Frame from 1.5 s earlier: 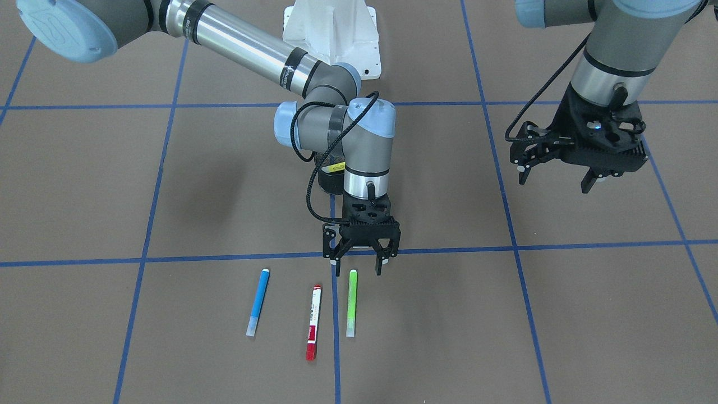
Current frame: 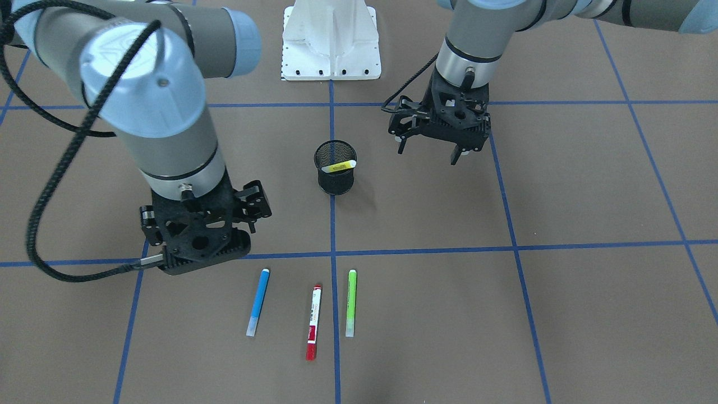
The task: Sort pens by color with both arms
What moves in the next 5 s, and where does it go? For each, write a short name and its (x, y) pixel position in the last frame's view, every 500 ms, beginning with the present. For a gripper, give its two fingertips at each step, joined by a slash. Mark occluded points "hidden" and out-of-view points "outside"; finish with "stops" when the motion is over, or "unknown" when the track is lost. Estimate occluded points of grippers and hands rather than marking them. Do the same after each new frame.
robot's left gripper: (451, 162)/(402, 152) (396, 168)/(351, 156) (373, 185)/(332, 171) (361, 177)/(330, 166) (361, 175)/(332, 164) (360, 173)/(335, 164) (361, 169)/(339, 161) stops
robot's right gripper: (249, 228)/(189, 244) (200, 202)/(138, 222) (190, 195)/(128, 215) stops

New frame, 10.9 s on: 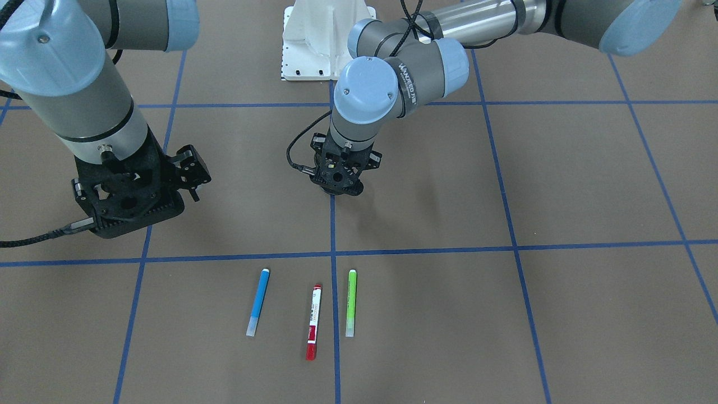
robot's left gripper: (346, 168)/(337, 165) (342, 162)/(335, 159) (347, 161)/(340, 158) (352, 162)/(341, 159) (353, 164)/(340, 159) (356, 167)/(340, 162) (351, 174)/(335, 168) (349, 174)/(334, 169) (346, 173)/(337, 170) (342, 166)/(334, 163) (329, 137)/(320, 133)

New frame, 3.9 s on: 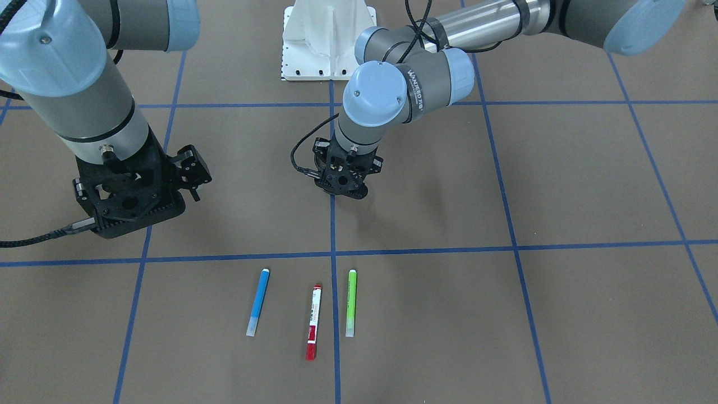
yellow highlighter pen: hidden hidden hidden (324, 135) (350, 191) (377, 247) (395, 291) (402, 316) (402, 318) (399, 310) (397, 304)
robot's left gripper: (347, 173)/(336, 169) (343, 169)/(335, 166) (331, 142)/(322, 138) (333, 124)/(323, 119) (359, 161)/(348, 156) (393, 216)/(381, 211) (424, 280)/(412, 277) (427, 310)/(417, 308) (408, 296)/(398, 294) (412, 292)/(388, 287) (419, 285)/(373, 275)

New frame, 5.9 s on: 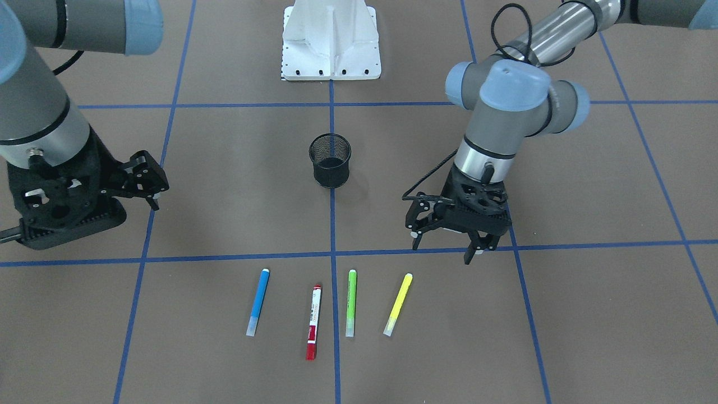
robot's left gripper: (462, 262)/(414, 249) (597, 255)/(543, 238) outside/(695, 215) outside outside outside stops
robot's right gripper: (153, 205)/(86, 226) (55, 215)/outside outside outside outside outside outside outside outside stops

